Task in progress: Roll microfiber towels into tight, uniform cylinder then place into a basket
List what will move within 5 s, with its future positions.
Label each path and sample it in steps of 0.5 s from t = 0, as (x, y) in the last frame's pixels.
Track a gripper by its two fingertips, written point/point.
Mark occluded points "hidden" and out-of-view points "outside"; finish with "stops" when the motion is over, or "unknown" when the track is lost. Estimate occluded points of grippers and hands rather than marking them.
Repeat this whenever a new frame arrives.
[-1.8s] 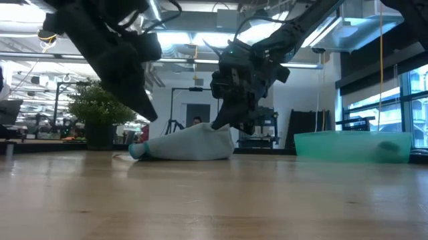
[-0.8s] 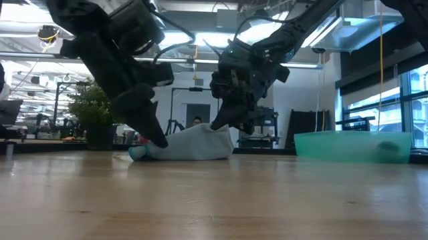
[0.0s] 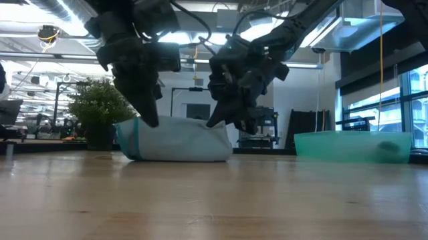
white towel with teal stripes: (175, 139) (172, 142) (170, 143) (170, 144) (170, 144) (169, 142) (176, 148) (189, 154) (197, 151) (207, 145) (206, 141)
robot's left gripper: (151, 127)/(151, 127) (154, 128)/(154, 128) (156, 128)/(156, 128) (159, 129)/(159, 129) (157, 124)/(157, 124) (145, 118)/(145, 118) (153, 124)/(153, 124) (163, 153)/(163, 153) (163, 149)/(163, 149) (174, 134)/(174, 134) (172, 132)/(172, 132)
robot's right gripper: (212, 127)/(212, 127) (210, 138)/(210, 138) (211, 157)/(211, 157) (210, 158)/(210, 158) (209, 157)/(210, 157) (220, 158)/(220, 158) (229, 164)/(229, 164) (238, 163)/(238, 163) (244, 144)/(244, 144) (252, 131)/(252, 132) (242, 120)/(242, 120)

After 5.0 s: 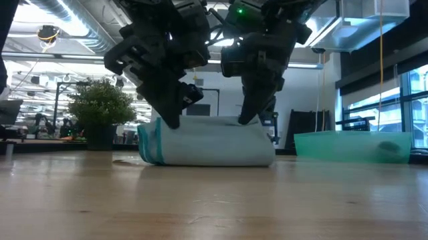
white towel with teal stripes: (206, 141) (207, 136) (204, 134) (197, 132) (186, 131) (184, 126) (188, 126) (189, 128) (190, 131) (197, 139) (195, 143)
robot's left gripper: (172, 132)/(172, 132) (173, 131)/(173, 131) (176, 118)/(176, 118) (177, 103)/(177, 103) (148, 107)/(148, 107) (143, 107)/(143, 107) (147, 106)/(147, 106) (143, 92)/(143, 92) (158, 104)/(158, 104) (167, 121)/(167, 121) (174, 127)/(174, 127)
robot's right gripper: (242, 120)/(242, 120) (234, 106)/(234, 106) (236, 110)/(236, 110) (236, 119)/(236, 119) (222, 112)/(222, 112) (221, 96)/(221, 96) (229, 93)/(229, 94) (227, 91)/(227, 92) (232, 107)/(233, 108) (241, 128)/(241, 128) (241, 148)/(242, 148)

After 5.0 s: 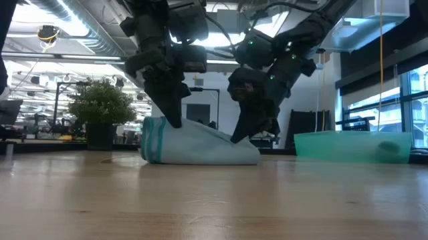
white towel with teal stripes: (195, 143) (192, 148) (195, 150) (200, 154) (201, 155) (201, 155) (198, 155) (197, 155) (205, 155) (208, 155) (209, 155)
robot's left gripper: (174, 127)/(174, 127) (161, 140)/(161, 140) (165, 143)/(165, 143) (172, 158)/(172, 158) (171, 158)/(169, 159) (172, 158)/(169, 159) (171, 158)/(169, 159) (167, 137)/(165, 136) (149, 117)/(146, 115) stops
robot's right gripper: (241, 148)/(242, 148) (239, 153)/(239, 153) (240, 154)/(241, 155) (247, 158)/(248, 158) (250, 150)/(253, 158) (250, 114)/(251, 124) (252, 162)/(250, 166) (254, 165)/(252, 169) (257, 151)/(254, 154) (265, 146)/(257, 145) (266, 171)/(259, 166)

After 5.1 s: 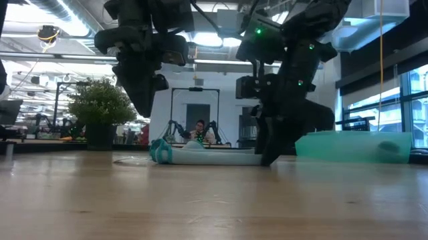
white towel with teal stripes: (209, 155) (211, 155) (204, 141) (212, 140) (218, 141) (225, 140) (225, 136) (225, 138) (226, 140) (228, 141) (230, 143)
robot's left gripper: (146, 117)/(143, 114) (146, 117)/(142, 114) (146, 112)/(142, 110) (147, 111)/(143, 108) (178, 121)/(177, 121) (149, 100)/(145, 97) (151, 92)/(145, 87) (175, 112)/(171, 109) (176, 114)/(173, 110) (178, 122)/(175, 118) (175, 155)/(172, 153)
robot's right gripper: (266, 171)/(259, 166) (264, 162)/(264, 162) (246, 123)/(246, 124) (243, 121)/(243, 122) (247, 119)/(248, 120) (265, 109)/(265, 110) (258, 85)/(258, 87) (255, 93)/(255, 94) (254, 105)/(254, 107) (262, 101)/(262, 103) (263, 103)/(263, 104)

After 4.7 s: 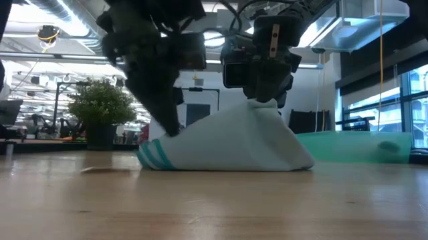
white towel with teal stripes: (229, 141) (231, 144) (233, 146) (225, 146) (229, 148) (238, 150) (247, 152) (248, 153) (247, 153) (254, 155) (261, 151)
robot's left gripper: (179, 134)/(177, 131) (174, 156)/(172, 155) (173, 134)/(173, 134) (177, 112)/(177, 112) (183, 114)/(183, 114) (186, 112)/(186, 112) (197, 111)/(197, 111) (154, 117)/(154, 117) (205, 131)/(205, 131) (222, 147)/(222, 147) (216, 154)/(216, 154)
robot's right gripper: (262, 101)/(262, 103) (263, 103)/(263, 104) (276, 115)/(276, 116) (277, 137)/(278, 138) (279, 145)/(279, 146) (305, 141)/(305, 142) (301, 160)/(301, 160) (297, 160)/(297, 160) (291, 159)/(291, 160) (292, 159)/(292, 160) (286, 134)/(287, 136)

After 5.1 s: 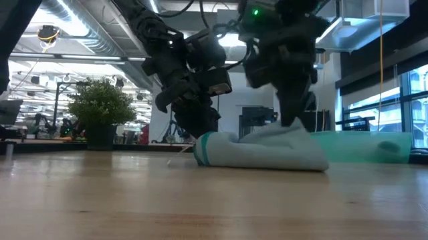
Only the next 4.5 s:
white towel with teal stripes: (263, 149) (281, 143) (277, 143) (273, 143) (280, 147) (279, 152) (271, 154) (270, 156) (274, 157) (274, 157)
robot's left gripper: (216, 153)/(216, 153) (217, 153)/(217, 153) (203, 123)/(203, 123) (232, 122)/(232, 122) (248, 142)/(248, 142) (244, 158)/(244, 158) (241, 157)/(241, 157) (240, 109)/(240, 109) (222, 107)/(222, 107) (211, 120)/(211, 120)
robot's right gripper: (287, 125)/(288, 127) (303, 106)/(304, 109) (301, 107)/(302, 111) (298, 107)/(298, 111) (298, 109)/(298, 112) (295, 98)/(295, 101) (284, 98)/(284, 101) (302, 151)/(303, 153) (300, 147)/(301, 149) (304, 150)/(304, 152)

